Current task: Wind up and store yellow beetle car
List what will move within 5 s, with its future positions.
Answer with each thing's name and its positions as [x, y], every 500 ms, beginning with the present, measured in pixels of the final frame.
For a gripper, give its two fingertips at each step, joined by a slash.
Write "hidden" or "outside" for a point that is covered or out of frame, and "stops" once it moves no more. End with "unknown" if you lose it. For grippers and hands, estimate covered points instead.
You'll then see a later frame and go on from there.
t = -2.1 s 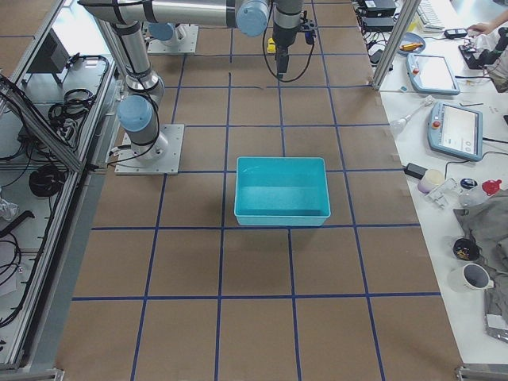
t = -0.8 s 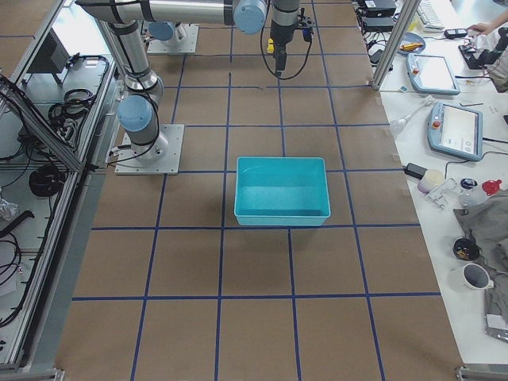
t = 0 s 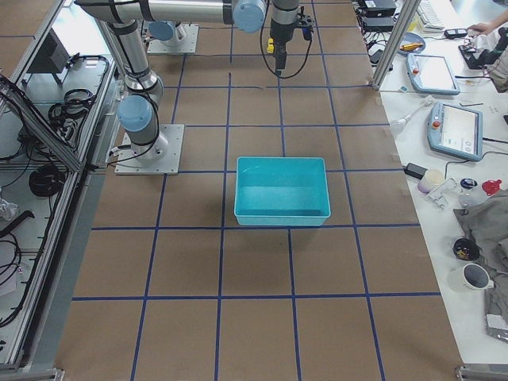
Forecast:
robot's left gripper: outside outside outside outside [274, 11]/[259, 14] [280, 30]/[263, 29] [284, 38]/[268, 37] [284, 40]/[268, 41] [283, 42]/[267, 43] [282, 43]/[266, 43] [280, 44]/[268, 44]

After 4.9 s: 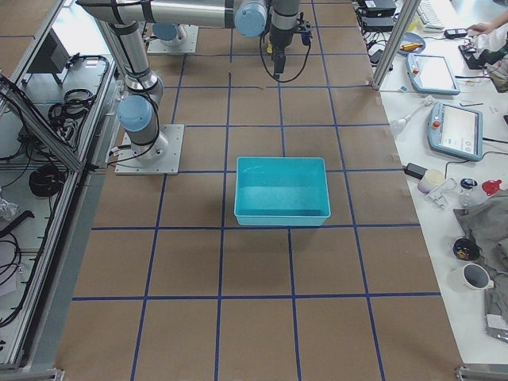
yellow beetle toy car: [271, 46] [271, 46] [271, 46] [271, 45] [271, 45] hidden hidden hidden [271, 33] [270, 37] [261, 72]
robot's left gripper: [281, 43]/[266, 43] [278, 45]/[271, 45] [278, 45]/[271, 45] [278, 45]/[270, 45] [278, 45]/[271, 44] [278, 40]/[271, 40] [279, 36]/[271, 36] [278, 33]/[271, 32] [277, 32]/[270, 31] [281, 30]/[269, 29] [287, 24]/[272, 23]

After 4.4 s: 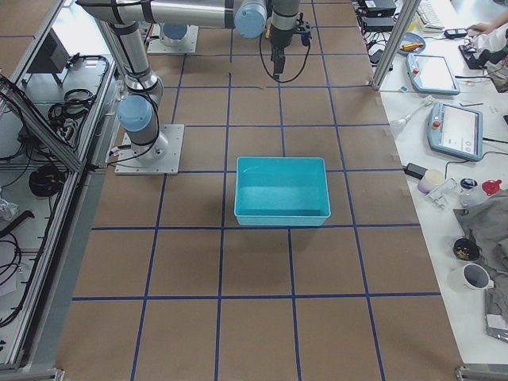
yellow beetle toy car: [271, 33] [262, 68] [252, 104] [245, 131] [240, 150] [237, 164] stops
robot's left gripper: [279, 31]/[269, 30] [287, 24]/[272, 23] [288, 21]/[273, 22] [291, 17]/[276, 21] [292, 7]/[282, 15] outside/[281, 5] outside outside stops
robot's right gripper: [274, 62]/[275, 79] [274, 62]/[275, 79] [274, 62]/[275, 79] [274, 62]/[275, 79] [274, 62]/[275, 79] [272, 63]/[277, 80] [255, 82]/[270, 96] [243, 110]/[261, 120] [237, 129]/[255, 137] [229, 147]/[247, 155] [225, 152]/[243, 160]

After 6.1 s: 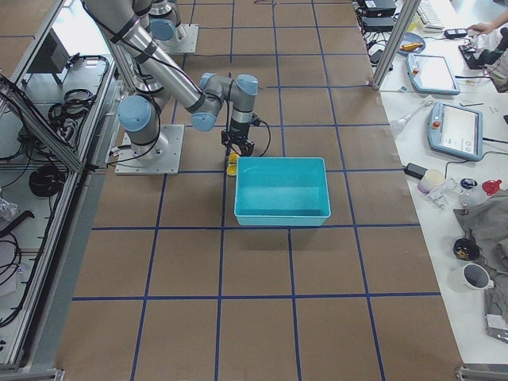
yellow beetle toy car: [233, 164] [235, 161] [238, 157] [248, 145] [266, 123] [271, 137] [274, 158] [278, 179] [279, 188] [279, 193] [279, 193]
robot's right gripper: [229, 156]/[239, 162] [232, 154]/[242, 160] [238, 149]/[247, 155] [246, 137]/[254, 142] [265, 116]/[273, 120] [277, 128]/[286, 134] [285, 161]/[293, 168] [284, 173]/[289, 182] [282, 183]/[286, 192] [282, 178]/[287, 194] [277, 157]/[284, 177]

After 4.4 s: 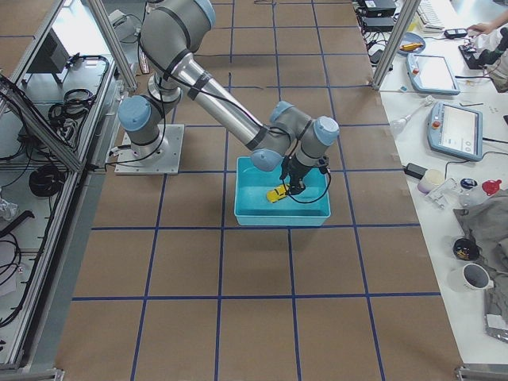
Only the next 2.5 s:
robot's right gripper: [282, 181]/[286, 194] [278, 160]/[285, 180] [277, 124]/[279, 144] [282, 92]/[279, 109] [282, 68]/[280, 83] [275, 58]/[274, 74]

